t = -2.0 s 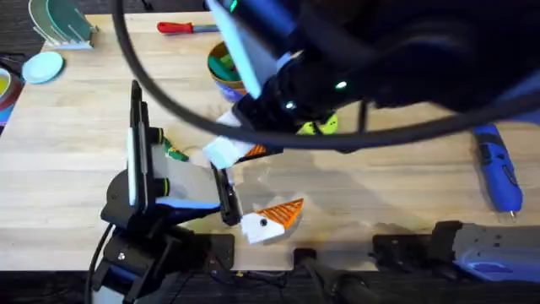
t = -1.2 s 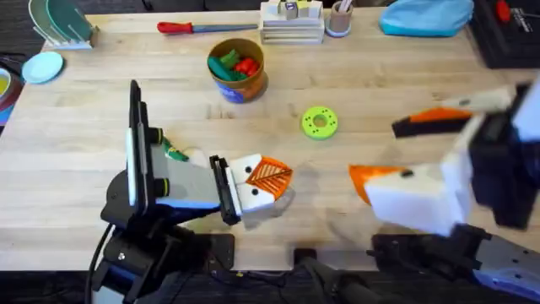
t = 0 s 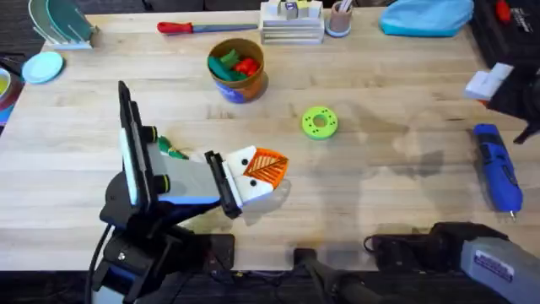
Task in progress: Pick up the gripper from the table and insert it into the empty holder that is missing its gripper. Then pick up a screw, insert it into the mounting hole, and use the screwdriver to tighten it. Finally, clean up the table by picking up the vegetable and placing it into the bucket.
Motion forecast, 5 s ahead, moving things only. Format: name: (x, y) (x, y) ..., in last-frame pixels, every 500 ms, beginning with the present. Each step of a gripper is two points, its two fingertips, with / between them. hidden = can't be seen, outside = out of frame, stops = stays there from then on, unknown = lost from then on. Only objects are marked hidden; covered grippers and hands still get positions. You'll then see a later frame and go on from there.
blue electric screwdriver: (497, 169) (497, 169) (497, 169) (490, 161) (478, 147) (469, 96) (436, 57) (361, 48) (264, 63) (223, 68) (214, 61)
right gripper: (519, 114)/(483, 103) (516, 132)/(474, 123) (514, 151)/(466, 144) (504, 149)/(461, 143) (489, 134)/(458, 129) (476, 76)/(455, 76) (450, 22)/(436, 24) (373, 0)/(362, 0) (249, 30)/(241, 35) (197, 49)/(191, 57) (188, 46)/(182, 55)

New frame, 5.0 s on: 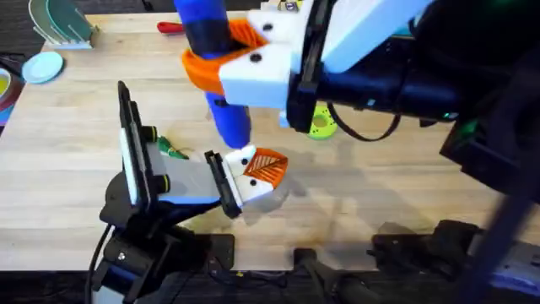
blue electric screwdriver: (214, 61) (216, 61) (231, 66) (229, 76) (227, 72) (225, 68) hidden hidden hidden hidden hidden
right gripper: (188, 46)/(182, 55) (186, 40)/(180, 48) (206, 48)/(201, 57) (208, 67)/(202, 75) (204, 61)/(199, 70) (201, 55)/(195, 64) (237, 63)/(232, 71) (298, 79)/(295, 87) (351, 93)/(349, 102) (347, 98)/(346, 106) (343, 94)/(341, 102)

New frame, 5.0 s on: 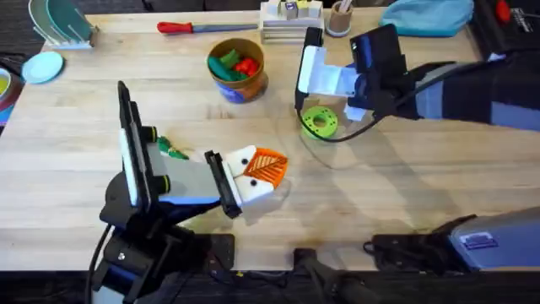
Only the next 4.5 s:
green toy asparagus bundle: (170, 149) (170, 149) (170, 149) (170, 149) (170, 149) (170, 149) (169, 155) (169, 113) (200, 62) (231, 42)
left gripper: (288, 158)/(288, 160) (268, 137)/(287, 157) (248, 122)/(275, 154) (231, 126)/(213, 153) (189, 128)/(151, 156) (177, 136)/(142, 166) (181, 151)/(162, 168) (179, 110)/(167, 118) (208, 57)/(195, 64) (236, 36)/(224, 43)
right gripper: (343, 94)/(341, 102) (318, 99)/(315, 106) (296, 101)/(292, 107) (286, 94)/(282, 99) (283, 91)/(278, 96) stops

